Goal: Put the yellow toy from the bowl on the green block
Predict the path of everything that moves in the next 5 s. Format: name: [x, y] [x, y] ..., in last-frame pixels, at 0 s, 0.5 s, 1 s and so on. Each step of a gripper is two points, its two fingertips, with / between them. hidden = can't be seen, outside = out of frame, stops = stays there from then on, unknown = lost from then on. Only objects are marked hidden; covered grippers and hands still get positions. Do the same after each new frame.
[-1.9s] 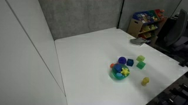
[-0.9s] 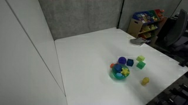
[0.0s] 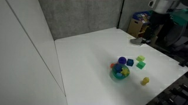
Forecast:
yellow star-shaped toy: [125, 72] [125, 72] [125, 72] [125, 72] [125, 72] [125, 72] [125, 72] [125, 71] [124, 66] [128, 55] [136, 46]
gripper: [150, 37]/[144, 43] [140, 48]/[134, 53] [133, 60]/[127, 66] [132, 65]/[126, 71] [131, 68]/[125, 73] [130, 68]/[124, 74] [129, 69]/[123, 74] [128, 69]/[124, 73] [127, 65]/[123, 68] [130, 53]/[126, 55] [139, 44]/[135, 45]

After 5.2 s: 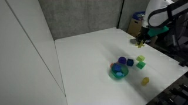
yellow star-shaped toy: [140, 44] [145, 51] [147, 57] [145, 59] [144, 60] [143, 61] [144, 59] [145, 59] [145, 60] stops
gripper: [143, 44]/[139, 45] [149, 49]/[144, 51] [150, 56]/[146, 57] [149, 60]/[146, 61] [147, 61]/[144, 61] [145, 59]/[142, 60] [146, 57]/[143, 58] [148, 57]/[144, 59] [148, 59]/[145, 61] stops

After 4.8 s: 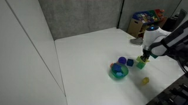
gripper: [147, 59]/[144, 61] [147, 59]/[144, 61] [147, 59]/[144, 62] [147, 59]/[144, 62] [148, 57]/[142, 62] [151, 54]/[144, 60] [150, 52]/[143, 57] [145, 47]/[138, 51] [147, 41]/[139, 43] [159, 31]/[150, 33] [173, 18]/[164, 21]

